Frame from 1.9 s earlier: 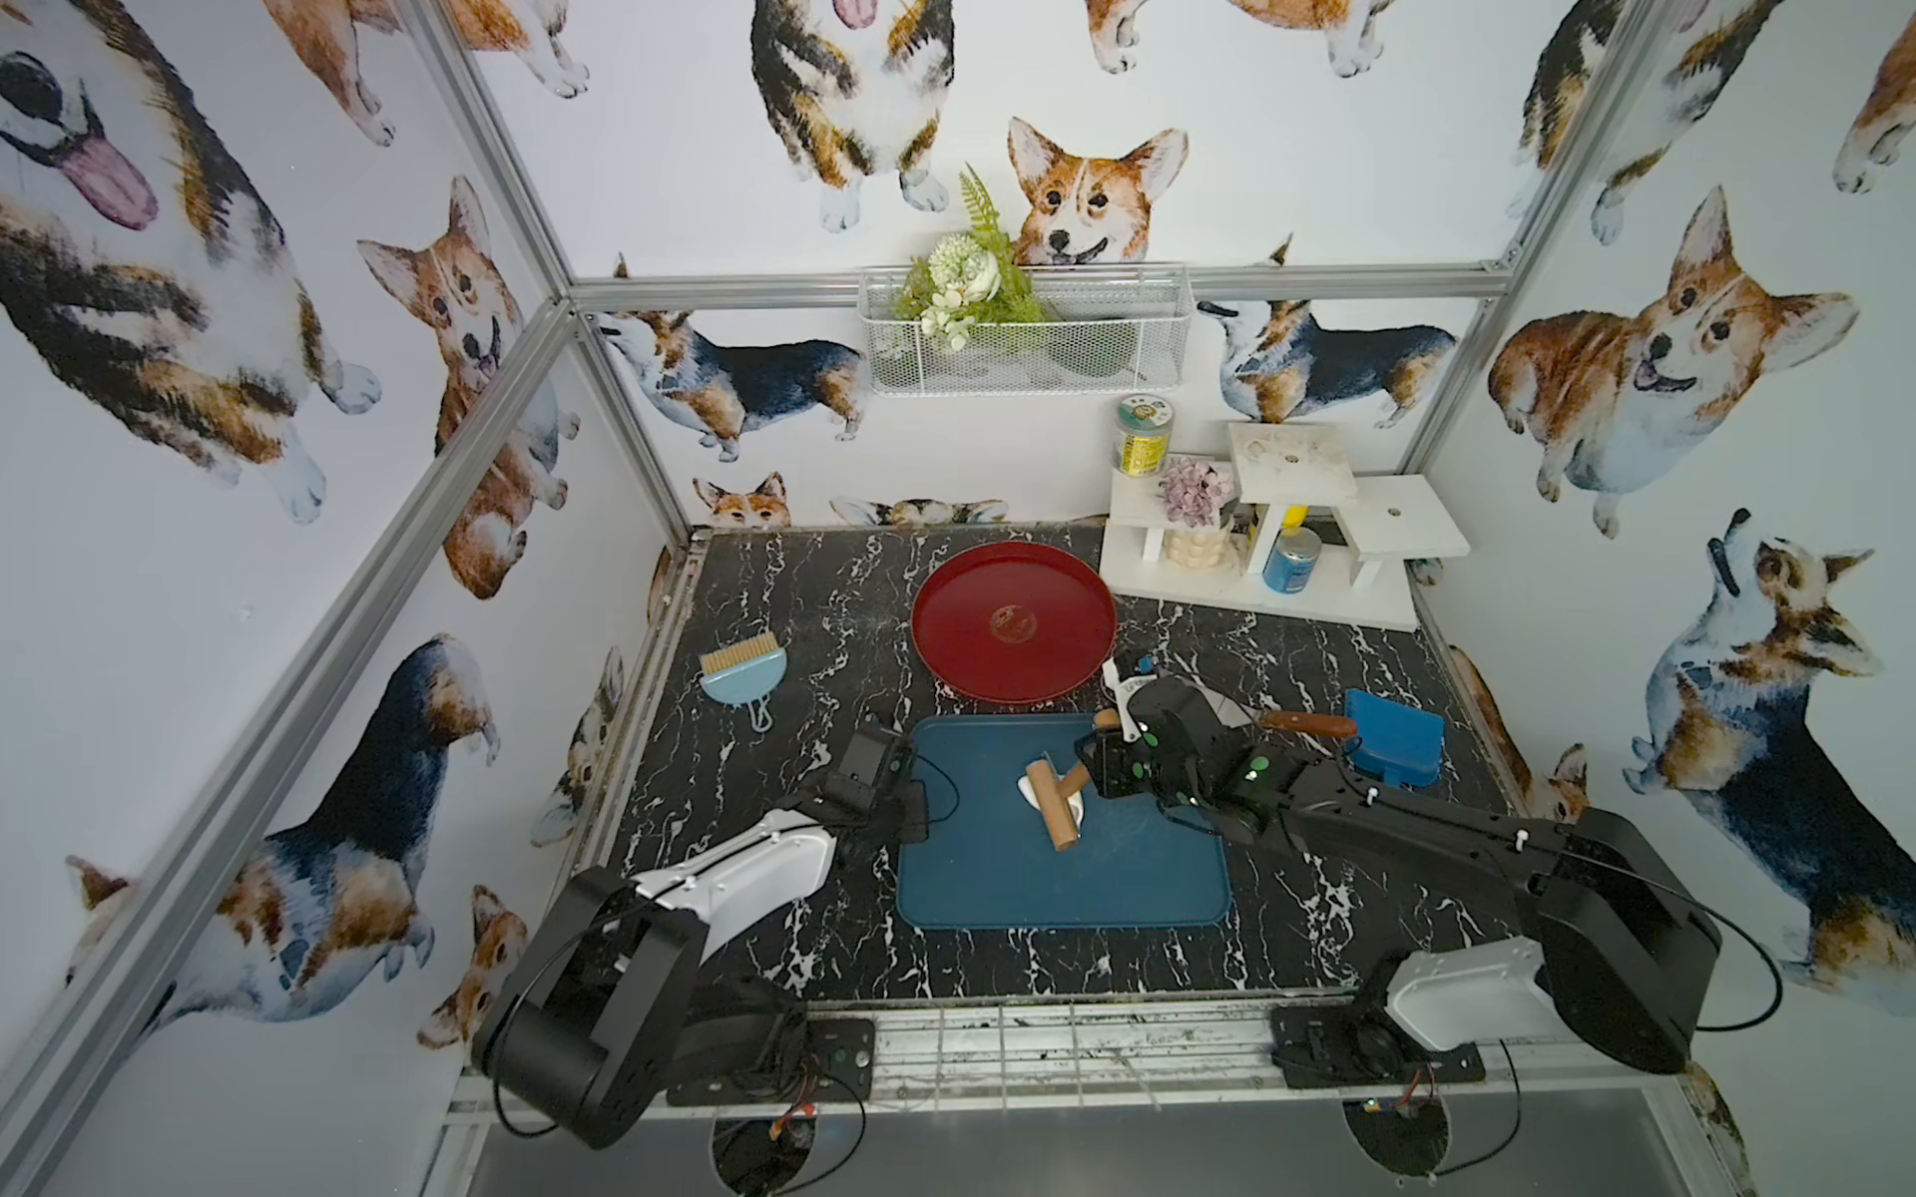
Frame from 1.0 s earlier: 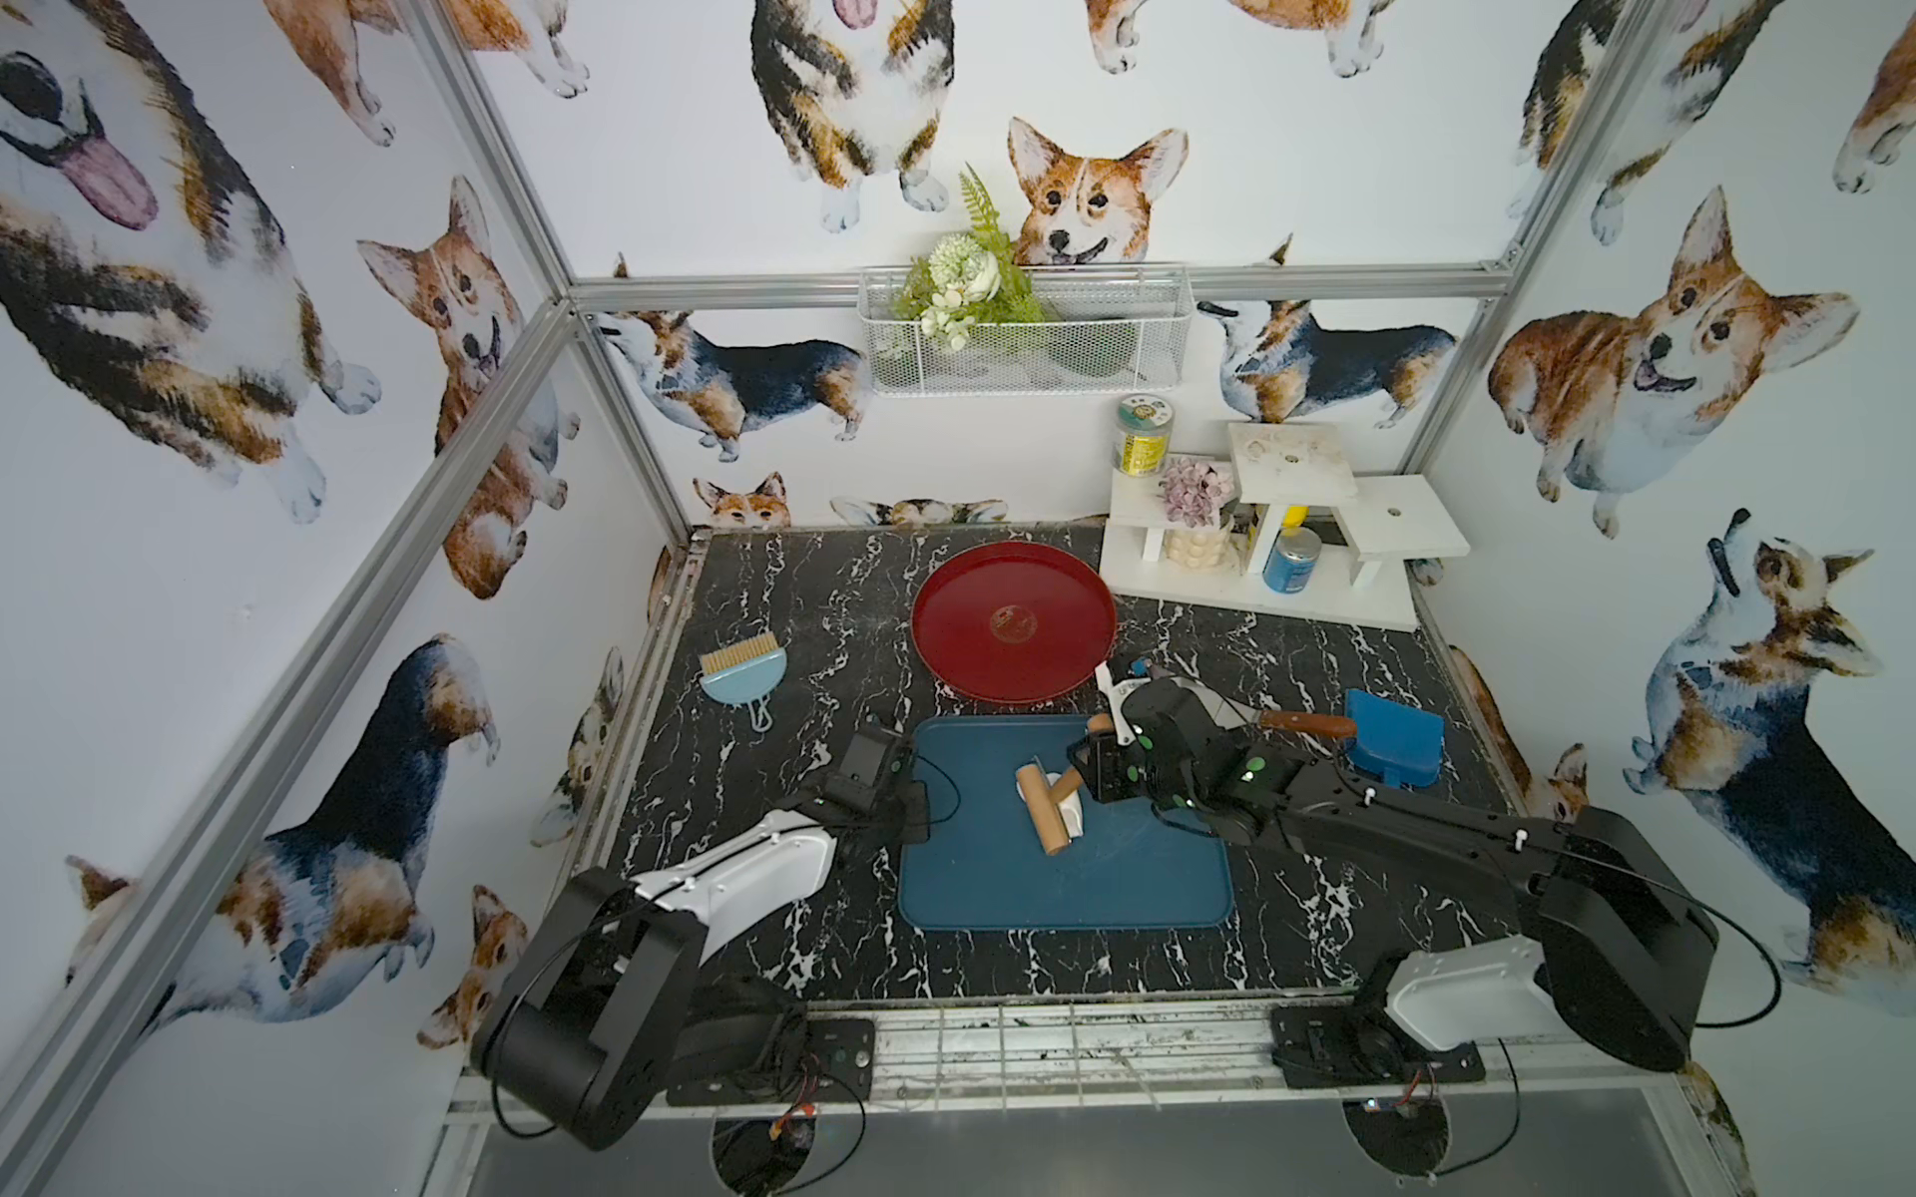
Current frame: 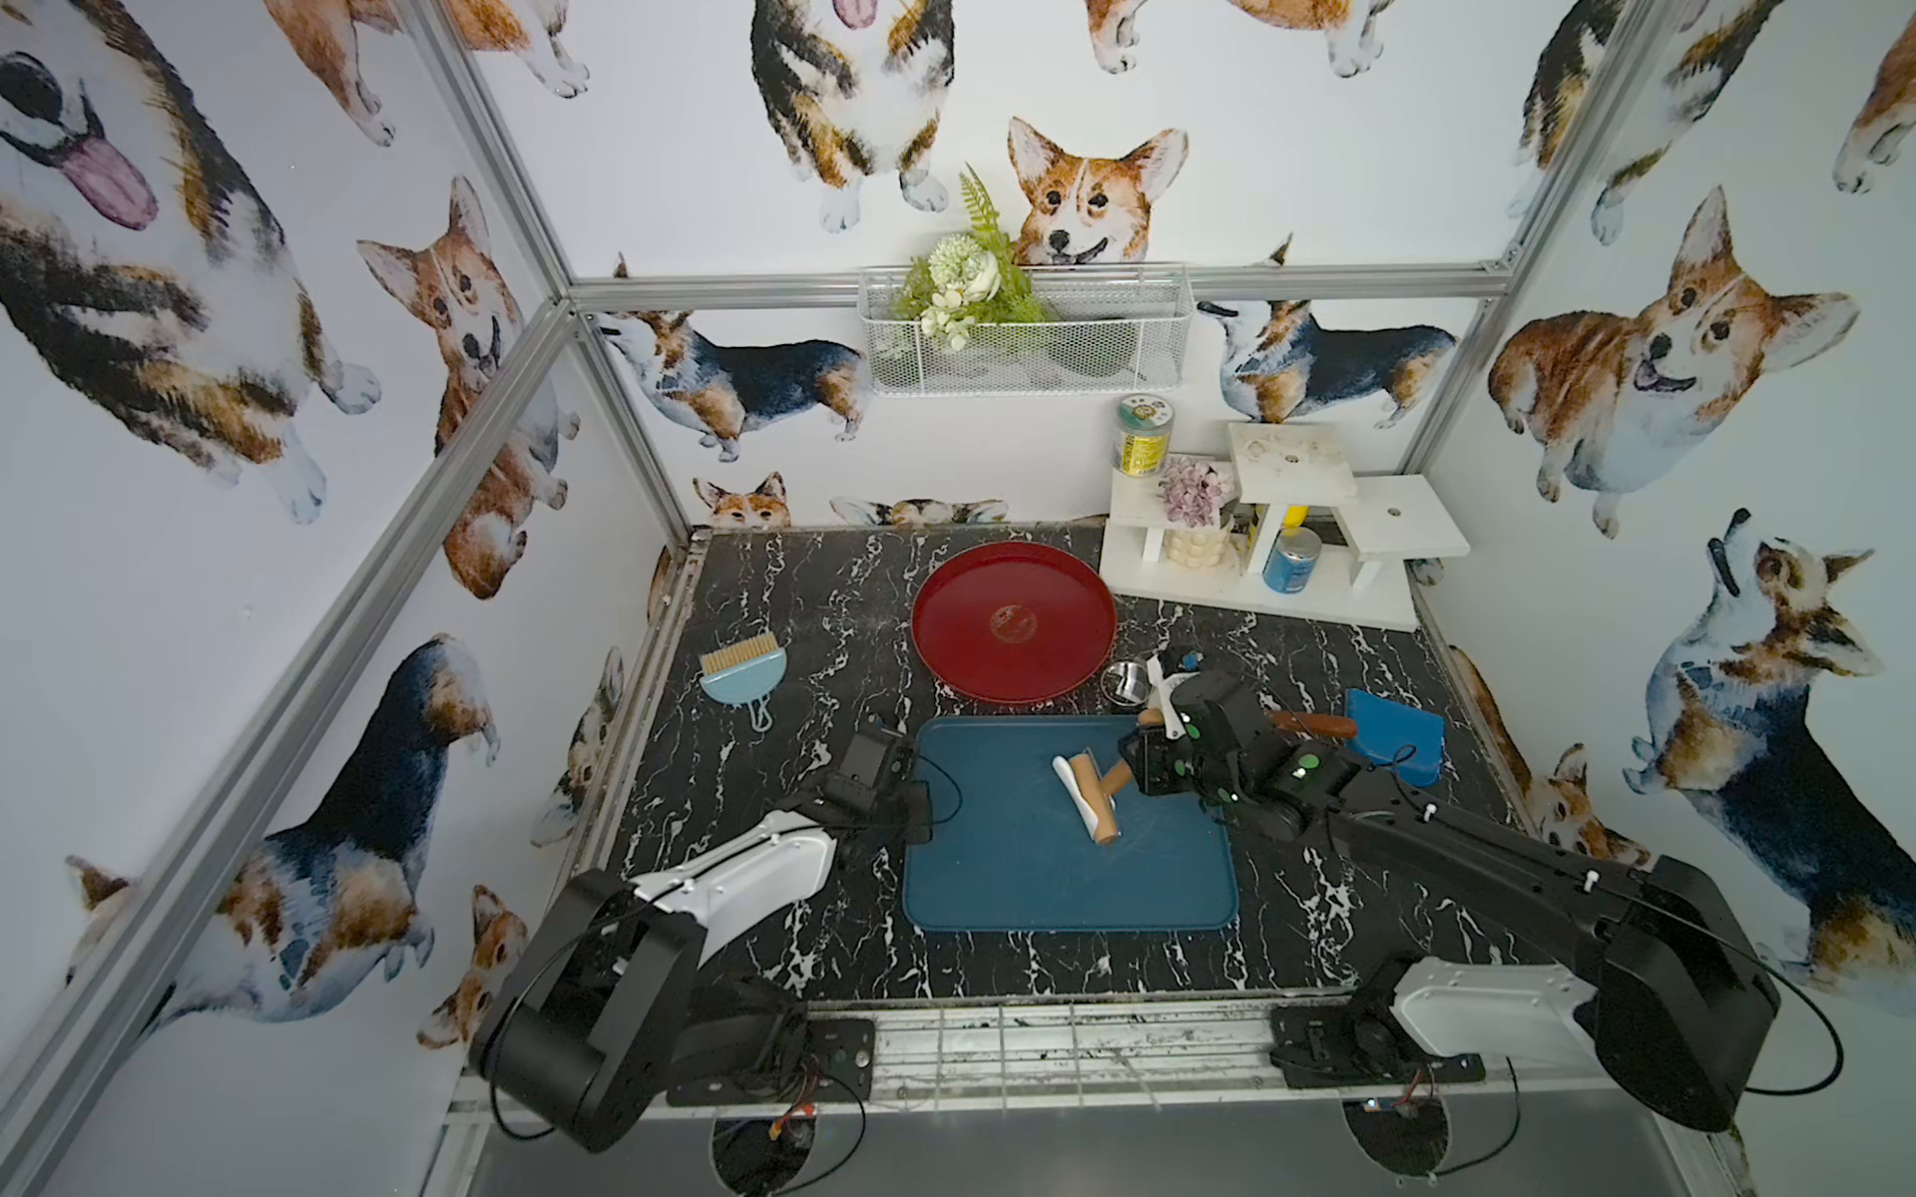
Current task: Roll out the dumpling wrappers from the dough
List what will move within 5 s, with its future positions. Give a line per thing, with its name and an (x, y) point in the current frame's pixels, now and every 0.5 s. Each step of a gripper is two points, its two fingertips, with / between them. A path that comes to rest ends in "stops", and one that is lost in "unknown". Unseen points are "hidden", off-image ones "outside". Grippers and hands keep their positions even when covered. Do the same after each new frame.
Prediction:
wooden dough roller: (1111, 781) (1093, 787) (1072, 796) (1084, 791) (1102, 788) (1079, 796) (1078, 797) (1101, 789) (1083, 796) (1085, 798) (1099, 795)
robot's right gripper: (1125, 748)/(1145, 746) (1103, 758)/(1122, 755) (1084, 764)/(1103, 760) (1090, 760)/(1109, 757) (1115, 753)/(1135, 750) (1084, 765)/(1103, 762) (1089, 763)/(1108, 760) (1117, 756)/(1138, 754) (1089, 765)/(1109, 763) stops

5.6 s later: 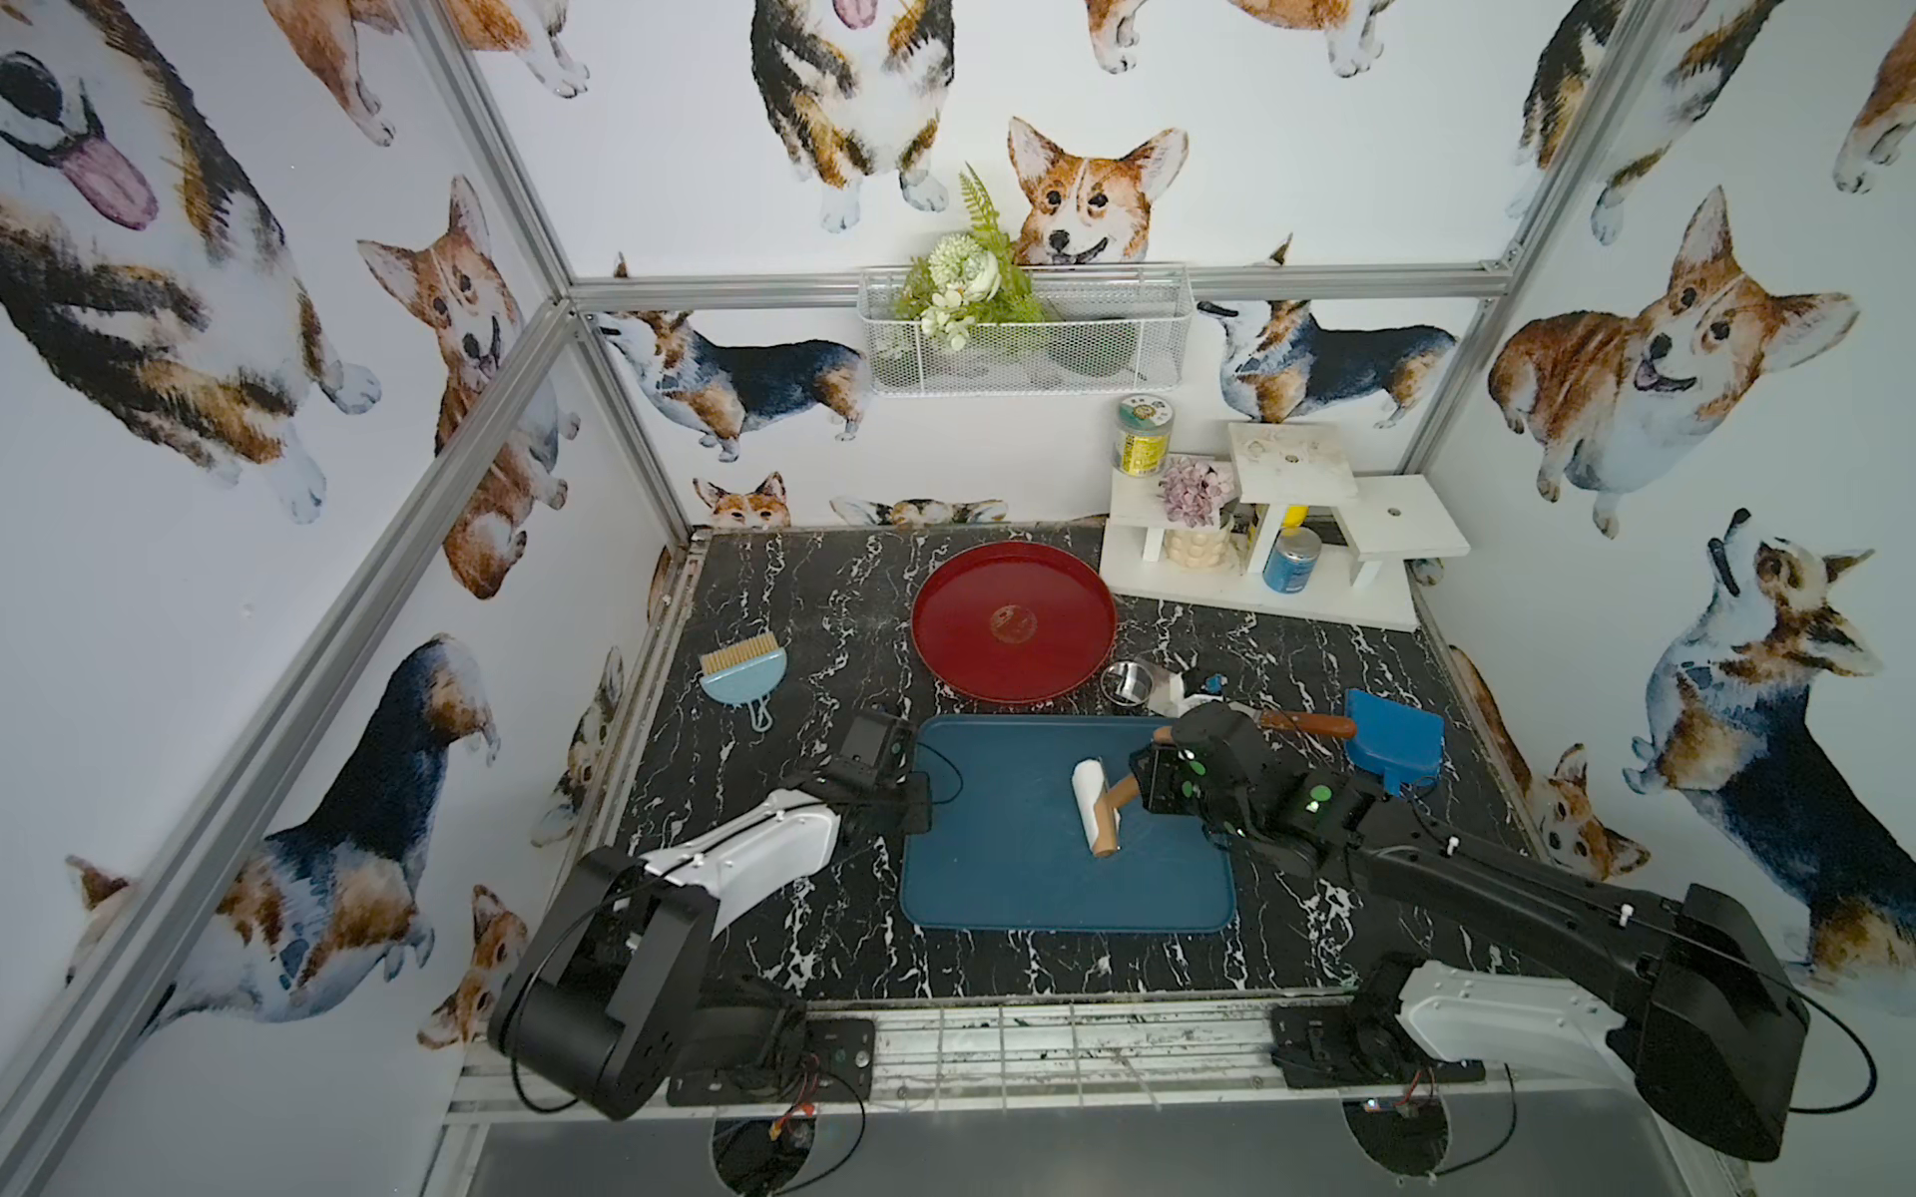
wooden dough roller: (1117, 793) (1114, 796) (1111, 798) (1122, 799) (1128, 799) (1137, 813) (1138, 814) (1138, 814) (1134, 809) (1111, 801) (1066, 808)
white dough: (1090, 793) (1083, 797) (1076, 801) (1091, 799) (1098, 807) (1107, 822) (1108, 823) (1108, 823) (1102, 819) (1075, 815) (1033, 825)
robot's left gripper: (912, 803)/(915, 802) (910, 801)/(913, 801) (895, 793)/(918, 790) (923, 717)/(975, 714) (1042, 683)/(1087, 686) (1096, 683)/(1133, 687) (1102, 686)/(1126, 689) (1112, 685)/(1118, 686) (1110, 661)/(1113, 661) (1022, 670)/(1025, 670) (947, 729)/(950, 729)
robot's right gripper: (1135, 760)/(1156, 761) (1101, 771)/(1121, 771) (1122, 767)/(1142, 768) (1134, 769)/(1154, 770) (1140, 767)/(1158, 767) (1149, 781)/(1168, 781) (1150, 782)/(1169, 782) (1150, 783)/(1169, 783) (1151, 781)/(1170, 782) (1121, 763)/(1138, 765) (1075, 771)/(1093, 773)

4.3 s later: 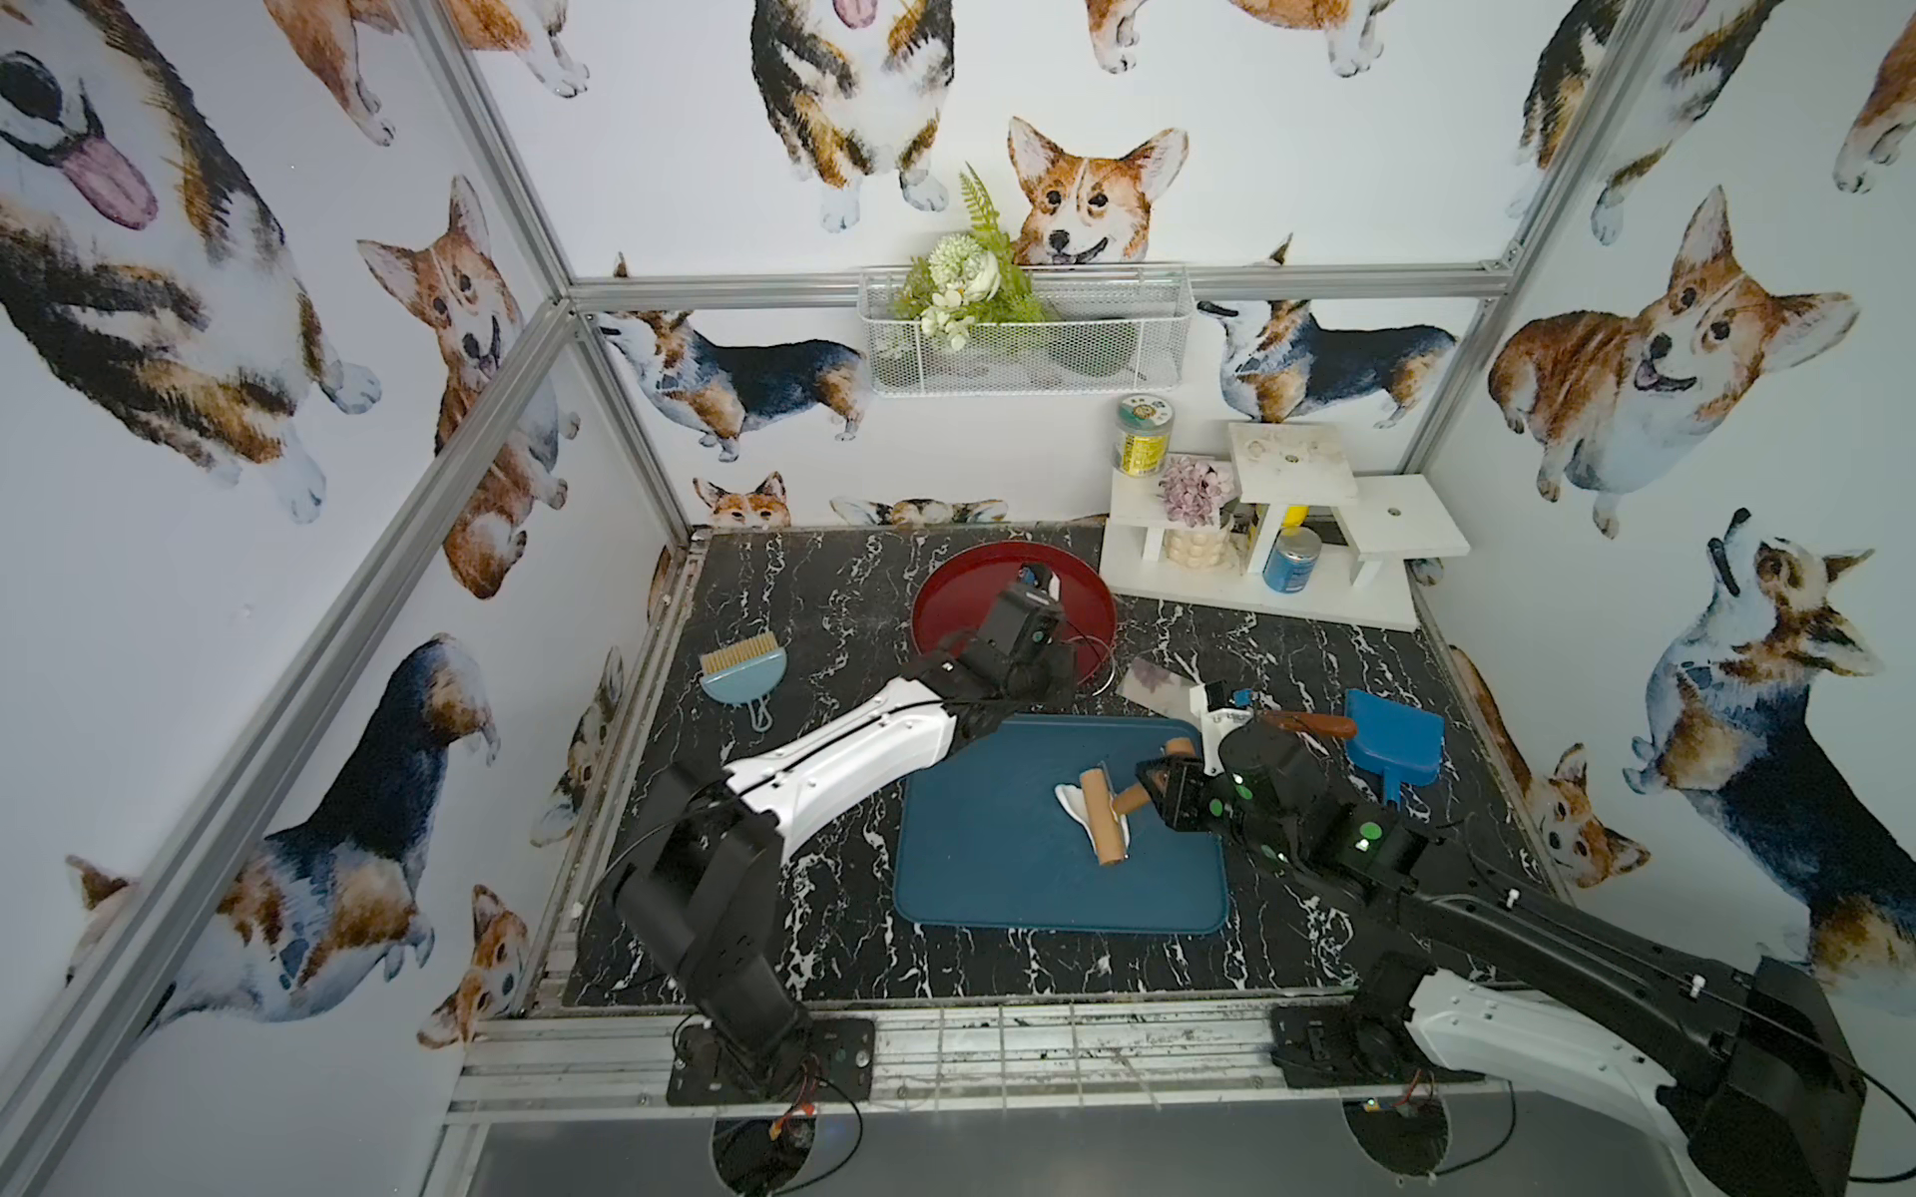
wooden dough roller: (1126, 799) (1081, 805) (1063, 808) (1060, 811) (1060, 811) (1060, 811) (1060, 811) (1067, 811) (1078, 808) (1086, 808) (1106, 804)
white dough: (1090, 811) (1047, 822) stops
robot's left gripper: (1058, 661)/(1061, 662) (962, 708)/(966, 708) (939, 758)/(942, 758) (961, 791)/(964, 791) (959, 788)/(962, 789) (959, 786)/(962, 787) (962, 796)/(965, 796) stops
robot's right gripper: (1138, 768)/(1156, 769) (1076, 769)/(1094, 770) (1084, 770)/(1102, 772) (1081, 778)/(1100, 778) (1078, 778)/(1097, 779) (1079, 777)/(1098, 778) (1081, 778)/(1099, 778) (1088, 777)/(1107, 778) (1101, 776)/(1119, 777) (1113, 774)/(1132, 775) (1128, 772)/(1147, 774)

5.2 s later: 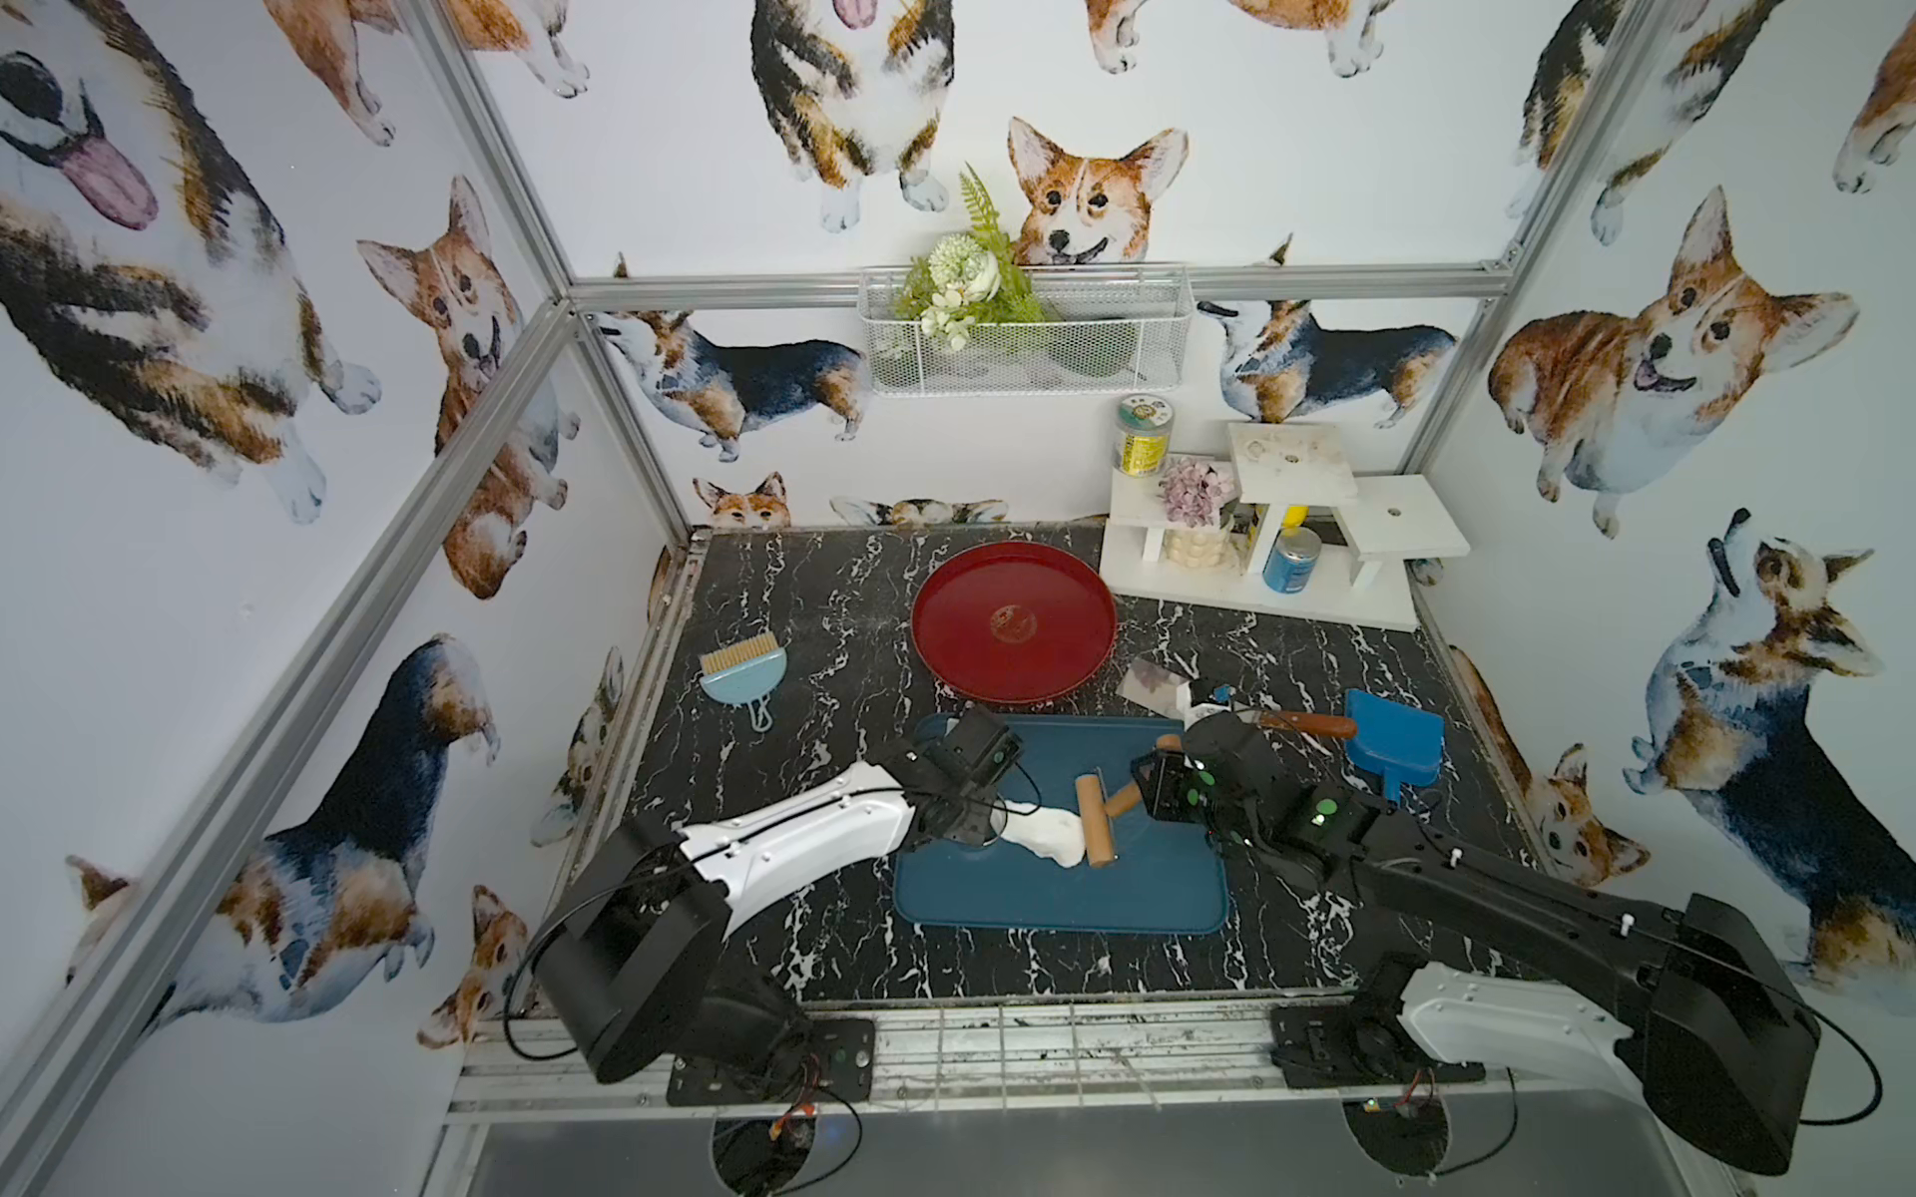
wooden dough roller: (1117, 802) (1144, 799) (1103, 810) (1072, 816) (1056, 817) (1056, 815) (1063, 813) (1054, 812) (1072, 808) (1087, 802) (1111, 799)
robot's left gripper: (953, 807)/(957, 807) (955, 799)/(958, 799) (956, 802)/(958, 802) (955, 803)/(958, 804) (952, 798)/(955, 799) (943, 787)/(946, 788) (932, 782)/(935, 783) stops
robot's right gripper: (1136, 770)/(1156, 772) (1150, 767)/(1170, 767) (1109, 779)/(1128, 781) (1094, 784)/(1112, 787) (1080, 783)/(1099, 787) (1074, 784)/(1092, 787) (1088, 782)/(1107, 785) (1059, 778)/(1078, 781) (1099, 771)/(1118, 774) (1118, 772)/(1137, 775) (1137, 771)/(1156, 775)

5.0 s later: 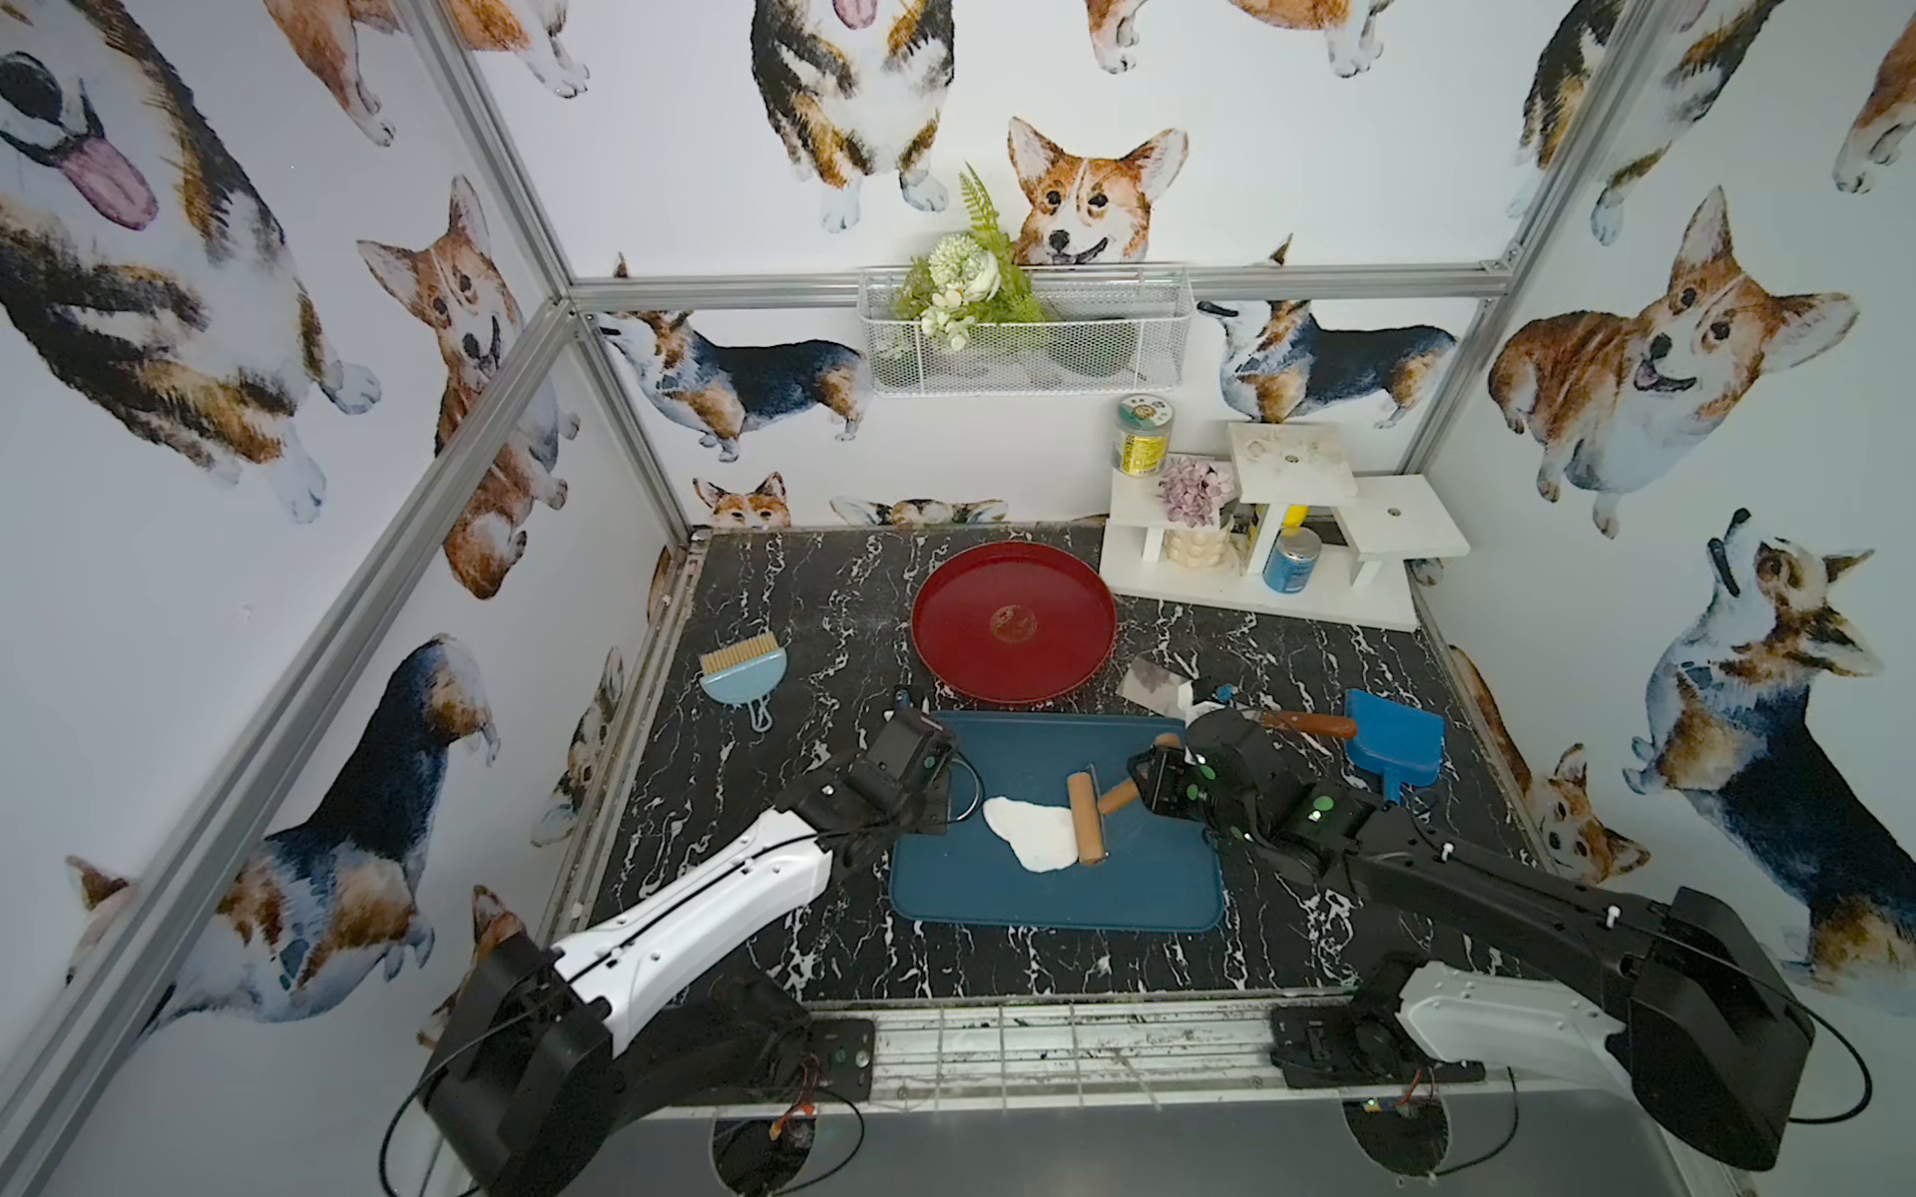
wooden dough roller: (1111, 799) (1147, 799) (1081, 799) (1051, 809) (1053, 807) (1074, 801) (1078, 800) (1069, 801) (1069, 800) (1092, 793) (1086, 793)
robot's right gripper: (1137, 771)/(1156, 775) (1164, 765)/(1184, 768) (1090, 765)/(1109, 764) (1060, 775)/(1079, 775) (1077, 766)/(1096, 767) (1109, 767)/(1127, 770) (1081, 773)/(1099, 774) (1113, 763)/(1131, 765) (1091, 769)/(1109, 770) (1115, 766)/(1133, 768) (1128, 759)/(1146, 762)

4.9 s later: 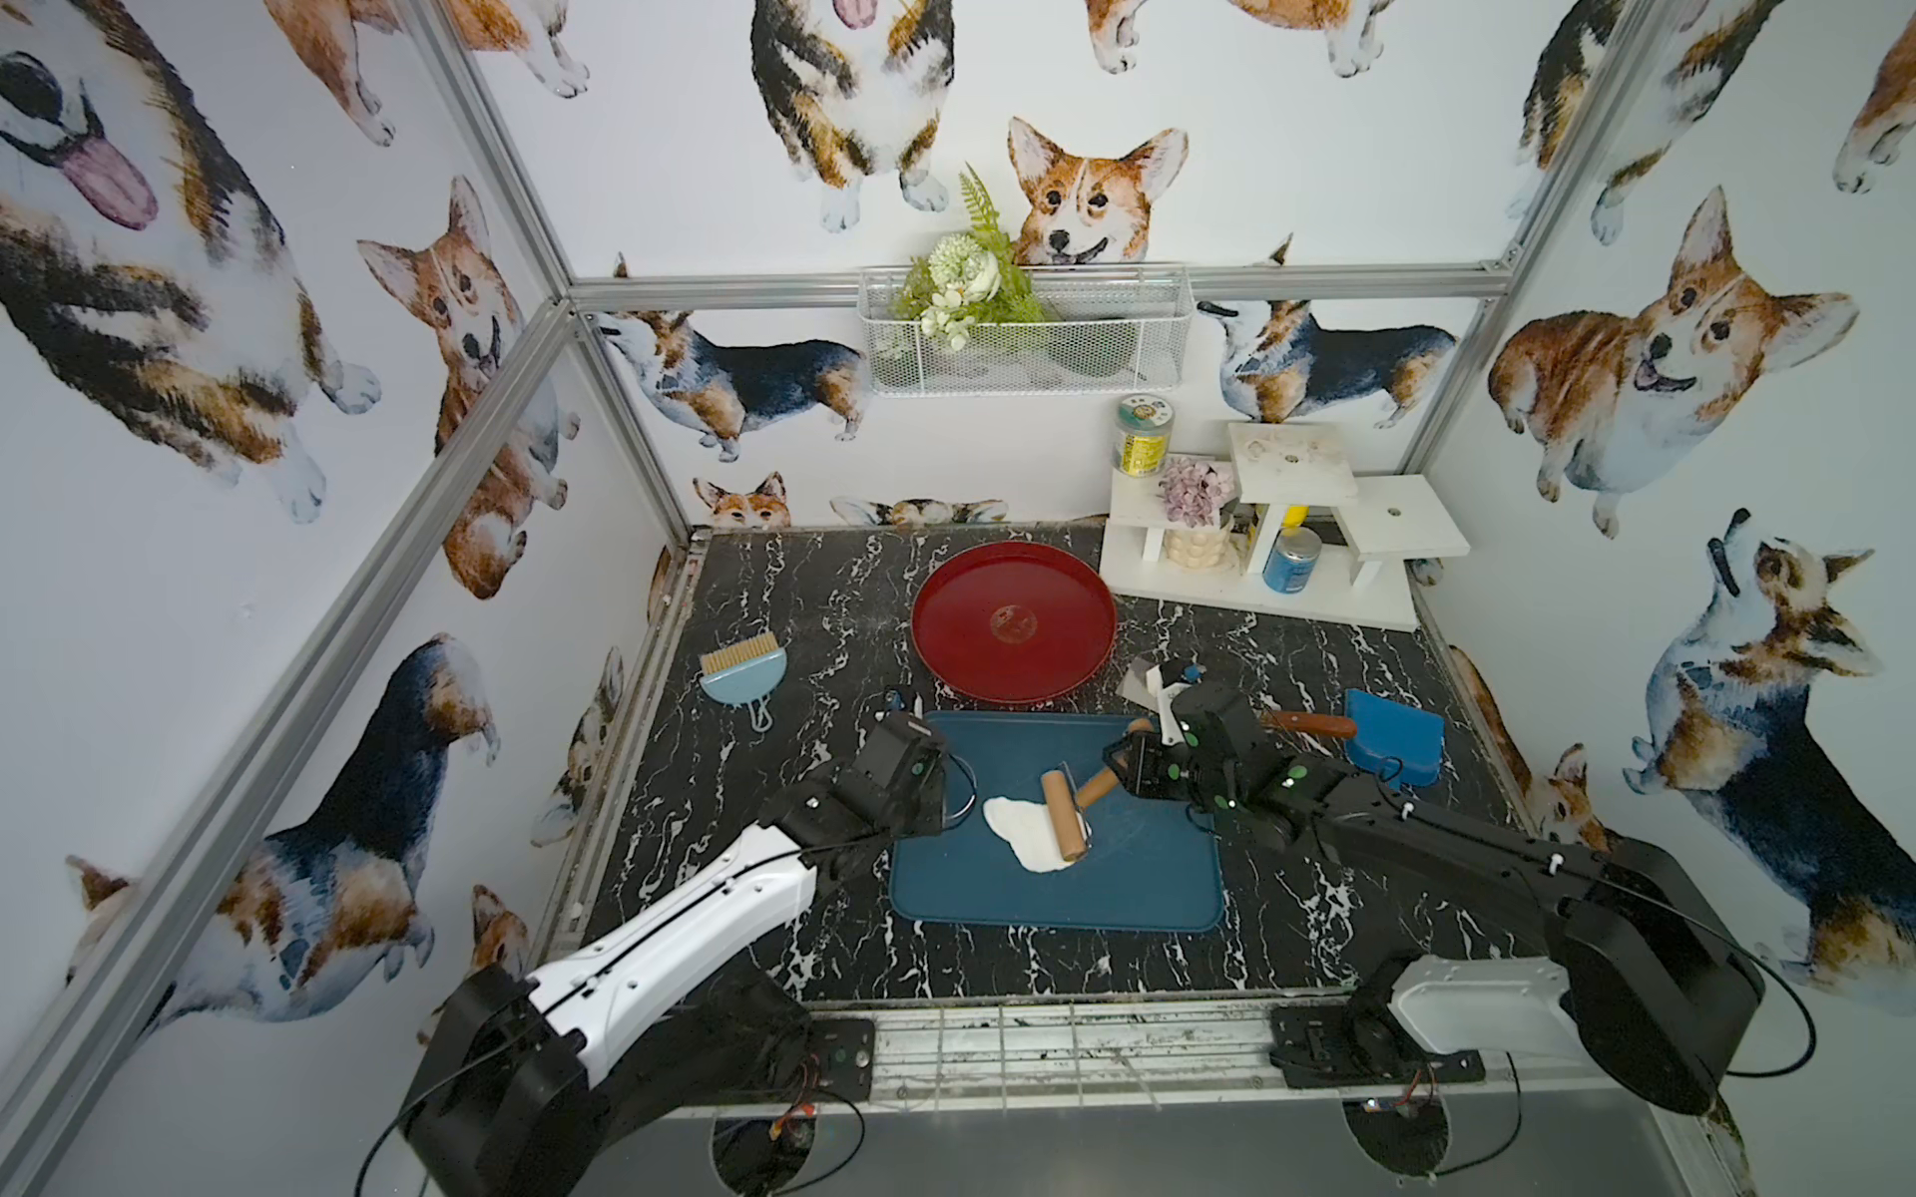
robot's right gripper: (1116, 762)/(1134, 764) (1126, 761)/(1145, 763) (1112, 760)/(1131, 762) (1123, 762)/(1143, 761) (1111, 764)/(1132, 762) (1150, 758)/(1171, 759) (1123, 778)/(1142, 775) (1068, 769)/(1088, 769) (1065, 772)/(1083, 772) (1079, 772)/(1098, 770) (1106, 763)/(1125, 763)

